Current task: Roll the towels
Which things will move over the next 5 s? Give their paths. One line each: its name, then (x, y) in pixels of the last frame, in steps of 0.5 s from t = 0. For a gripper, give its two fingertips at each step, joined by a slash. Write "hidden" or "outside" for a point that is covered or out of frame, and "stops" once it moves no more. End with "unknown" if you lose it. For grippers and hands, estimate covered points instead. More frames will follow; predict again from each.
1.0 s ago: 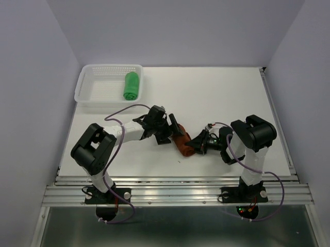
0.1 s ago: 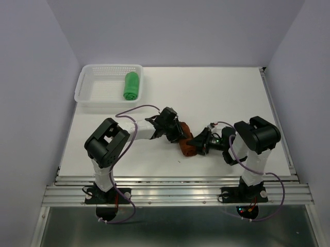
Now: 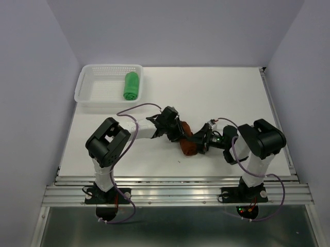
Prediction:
brown rolled towel: (187, 138) (177, 125) (159, 103) (127, 75) (117, 75) (118, 79) (118, 82) (116, 84) (117, 84) stops
robot's left gripper: (183, 139)/(187, 137) (173, 128)/(178, 128) (160, 97)/(164, 99) (123, 68)/(128, 71) (115, 76)/(119, 77) (117, 81)/(121, 82) (117, 85)/(121, 85) (115, 85)/(119, 85) (116, 86)/(120, 85) (117, 86)/(122, 86) (116, 86)/(124, 86)
robot's right gripper: (186, 140)/(187, 147) (194, 124)/(204, 124) (205, 123)/(219, 122) (206, 124)/(222, 124) (205, 123)/(221, 123) (203, 122)/(219, 123) stops

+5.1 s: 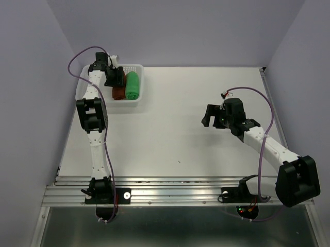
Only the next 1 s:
robot's left gripper: (116, 86)/(125, 86) (113, 84)/(127, 83) (108, 71)/(123, 70)

